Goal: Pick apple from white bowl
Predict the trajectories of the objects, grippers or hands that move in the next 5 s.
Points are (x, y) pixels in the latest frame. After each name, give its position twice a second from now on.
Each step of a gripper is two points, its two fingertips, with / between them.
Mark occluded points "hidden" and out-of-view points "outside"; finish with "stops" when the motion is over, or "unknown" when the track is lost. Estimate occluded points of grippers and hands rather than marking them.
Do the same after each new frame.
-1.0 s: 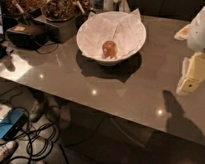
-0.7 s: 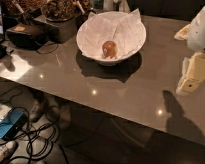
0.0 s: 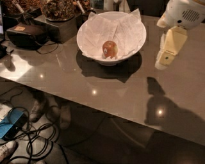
robot gripper: (160, 68)/(158, 25) (149, 60)/(148, 21) (139, 52)/(138, 17) (129, 46)/(130, 15) (120, 42)/(125, 16) (113, 41)/(120, 17) (108, 43)/(116, 21) (107, 46)/(115, 24) (106, 50)/(114, 28) (105, 53)/(114, 31) (104, 56)/(113, 34)

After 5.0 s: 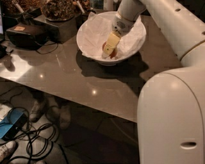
red apple: (110, 50) (110, 50) (110, 49) (110, 49) (110, 49) (110, 49) (110, 49) (110, 48) (110, 44) (108, 42) (106, 39)
robot gripper: (104, 56)/(113, 34) (104, 57)/(113, 35) (106, 57)/(114, 35) (105, 58)/(113, 36) (105, 57)/(112, 38) (105, 56)/(111, 40) (106, 56)/(110, 42) (106, 54)/(110, 42) (105, 51)/(110, 38) (103, 48)/(108, 36) (101, 45)/(106, 33)

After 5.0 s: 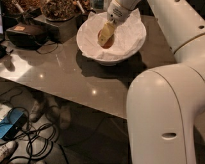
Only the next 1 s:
red apple: (106, 39) (104, 34) (100, 28)
robot gripper: (101, 45)/(106, 33) (98, 40)/(103, 28) (94, 36)/(100, 22)

